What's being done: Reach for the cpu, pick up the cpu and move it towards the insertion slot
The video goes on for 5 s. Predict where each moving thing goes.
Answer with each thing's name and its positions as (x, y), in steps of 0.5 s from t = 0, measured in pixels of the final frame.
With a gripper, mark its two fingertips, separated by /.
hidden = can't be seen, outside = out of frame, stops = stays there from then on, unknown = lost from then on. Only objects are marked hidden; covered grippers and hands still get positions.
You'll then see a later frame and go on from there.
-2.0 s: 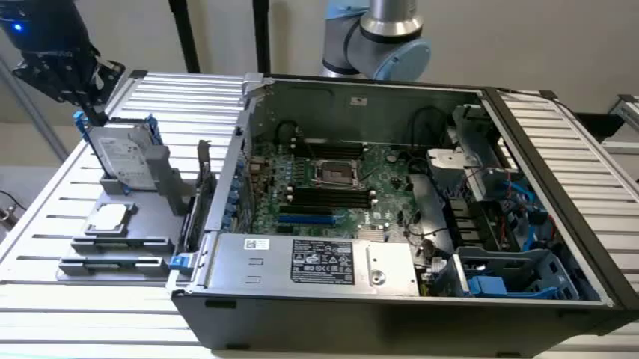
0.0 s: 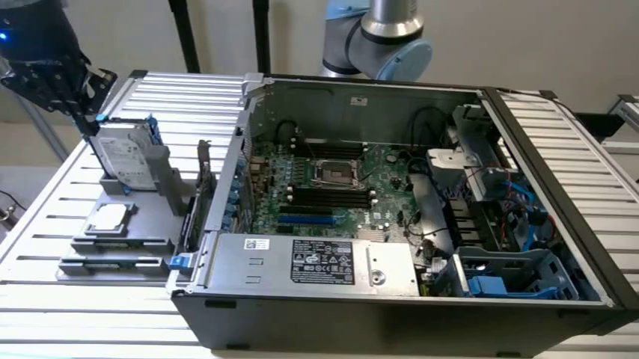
black two-finger gripper: (88, 135)/(95, 134) (80, 137)/(92, 136) (73, 138)/(90, 138) (65, 140)/(88, 140) (57, 142)/(85, 142) (51, 144)/(91, 144) (47, 147)/(98, 148) (50, 153)/(101, 154) (52, 159)/(103, 160) (55, 166)/(105, 167) (57, 172)/(106, 173)

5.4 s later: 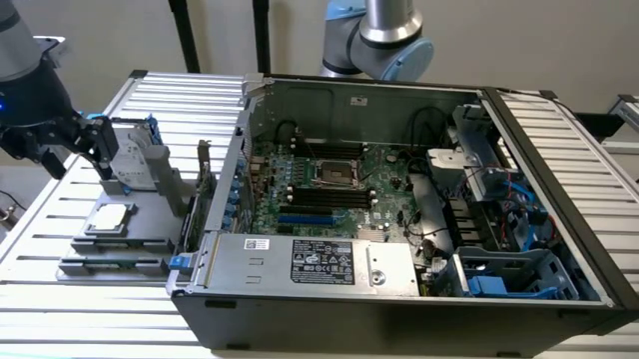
black two-finger gripper: (59, 177)/(108, 178) (62, 183)/(111, 184) (66, 189)/(114, 190) (72, 194)/(119, 195) (73, 199)/(120, 200) (75, 203)/(121, 204) (77, 208)/(123, 208) (79, 212)/(124, 212) (82, 216)/(127, 216) stops

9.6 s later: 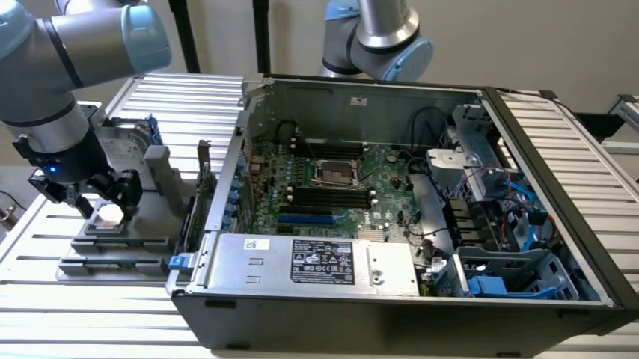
square silver CPU: (109, 216) (109, 216) (109, 216) (110, 216) (108, 213) (105, 208) (99, 198) (93, 188) (89, 178) (92, 168) (96, 158)
black two-finger gripper: (88, 218)/(132, 218) (90, 218)/(129, 219) (92, 219)/(127, 220) (95, 219)/(126, 220) (93, 216)/(124, 217) (91, 211)/(122, 212) (85, 201)/(117, 202) (78, 192)/(112, 193) (73, 182)/(109, 183) (76, 171)/(113, 173) (79, 160)/(116, 162)

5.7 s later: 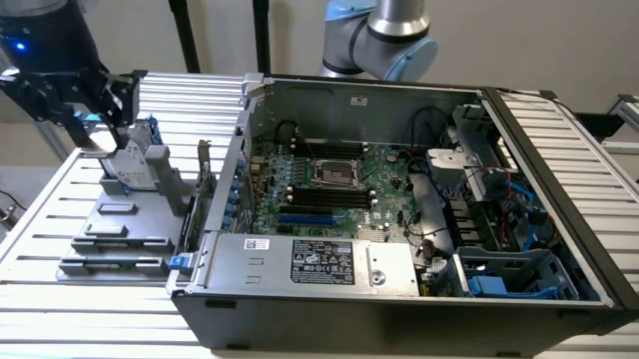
square silver CPU: (101, 144) (117, 140) (132, 136) (148, 132) (165, 129) (182, 128) (200, 127) (219, 127) (237, 127) (255, 127) (273, 127)
black two-finger gripper: (83, 145)/(122, 147) (98, 141)/(138, 143) (113, 137)/(153, 139) (129, 133)/(169, 135) (146, 130)/(186, 132) (163, 129)/(203, 131) (181, 129)/(221, 131) (199, 129)/(239, 131) (217, 129)/(257, 131) (235, 129)/(275, 132) (253, 130)/(293, 133)

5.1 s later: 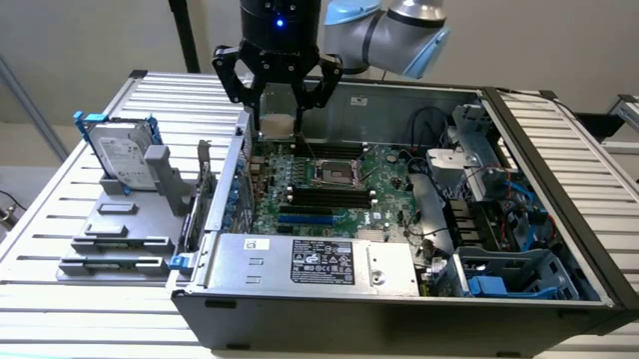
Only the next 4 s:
square silver CPU: (277, 127) (289, 123) (301, 120) (313, 116) (324, 113) (331, 107) (337, 102) (343, 97) (349, 97)
black two-finger gripper: (257, 130)/(297, 133) (269, 126)/(308, 129) (282, 122)/(319, 125) (294, 118)/(331, 121) (307, 115)/(342, 117) (313, 109)/(348, 111) (319, 104)/(354, 106) (326, 99)/(360, 101) (332, 99)/(365, 101)

